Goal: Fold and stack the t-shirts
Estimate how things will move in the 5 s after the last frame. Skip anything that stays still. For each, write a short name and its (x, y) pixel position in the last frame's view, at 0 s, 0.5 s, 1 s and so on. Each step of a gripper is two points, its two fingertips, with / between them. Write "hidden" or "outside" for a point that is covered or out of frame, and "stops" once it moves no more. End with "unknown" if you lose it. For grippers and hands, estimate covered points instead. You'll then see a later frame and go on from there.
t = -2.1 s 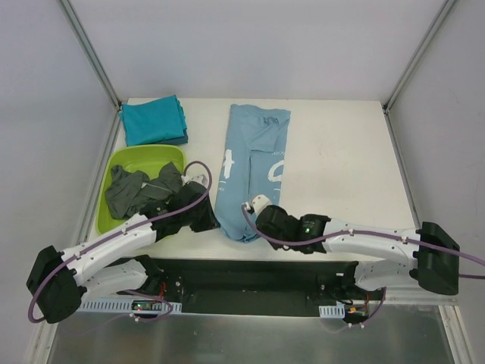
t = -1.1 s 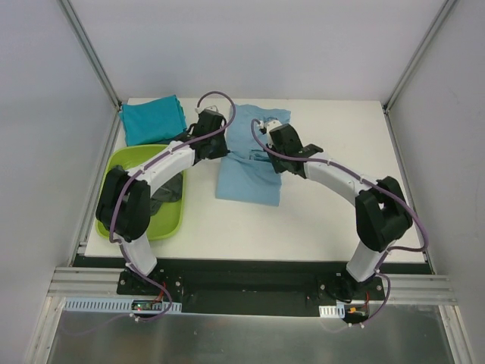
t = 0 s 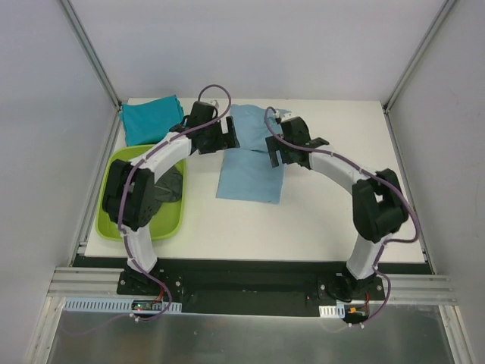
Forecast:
light blue printed t-shirt: (253, 154) (253, 154) (253, 154) (253, 154) (254, 155) (257, 158) (257, 186) (255, 204) (255, 203) (256, 200) (257, 198)
robot's left gripper: (218, 150)/(240, 145) (206, 197)/(225, 191) (215, 197)/(224, 194) (221, 195)/(221, 195) (222, 194)/(222, 194) (220, 196)/(220, 196) (212, 209)/(212, 209) (207, 211)/(207, 211) (213, 188)/(213, 188) (226, 167)/(226, 167) (231, 164)/(231, 164)
robot's right gripper: (275, 160)/(298, 153) (276, 204)/(298, 204) (271, 203)/(292, 204) (270, 201)/(286, 203) (271, 203)/(276, 203) (276, 207)/(276, 207) (273, 235)/(273, 235) (275, 249)/(275, 249) (283, 219)/(283, 219) (294, 199)/(294, 199) (295, 192)/(295, 192)

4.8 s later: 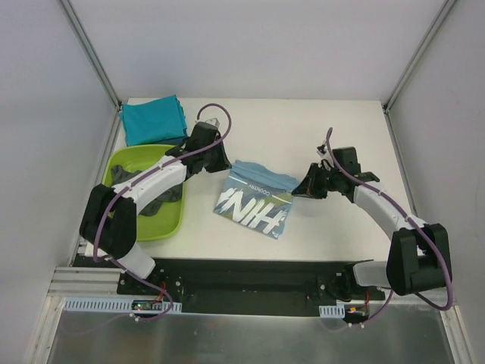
light blue printed t-shirt: (256, 199) (259, 197) (259, 198) (260, 199) (261, 198) (263, 198) (263, 198) (262, 197) (260, 194) (232, 158) (202, 127)
robot's left gripper: (229, 165)/(229, 165) (229, 163)/(240, 161) (230, 161)/(251, 158) (243, 174)/(263, 171) (235, 182)/(256, 180) (222, 174)/(245, 173) (224, 189)/(247, 189) (234, 189)/(250, 190) (239, 186)/(240, 186) (214, 145)/(215, 146) (188, 108)/(189, 109)
robot's right gripper: (294, 193)/(294, 193) (298, 188)/(302, 190) (286, 180)/(303, 186) (278, 182)/(294, 191) (279, 179)/(296, 186) (310, 177)/(332, 183) (323, 199)/(347, 207) (325, 204)/(349, 211) (331, 204)/(356, 212) (334, 204)/(360, 213) (335, 204)/(361, 213)

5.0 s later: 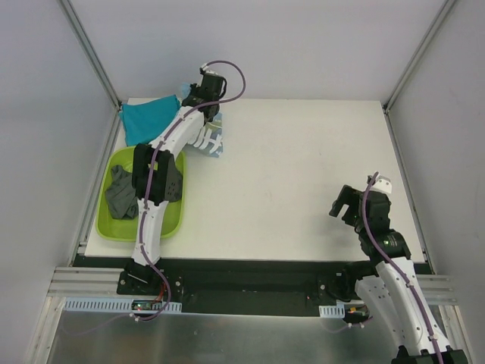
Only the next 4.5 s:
light blue printed t-shirt: (200, 125) (189, 112) (183, 103) (176, 93) (160, 103) (157, 110) (150, 114) (145, 118) stops
robot's left gripper: (187, 107)/(187, 108) (180, 90)/(180, 90) (178, 84)/(179, 85) (171, 72)/(172, 73) (146, 83)/(147, 83) (136, 94)/(136, 94) (125, 103)/(126, 103) (114, 101)/(139, 104) (188, 81)/(216, 83) (222, 192)/(245, 200)

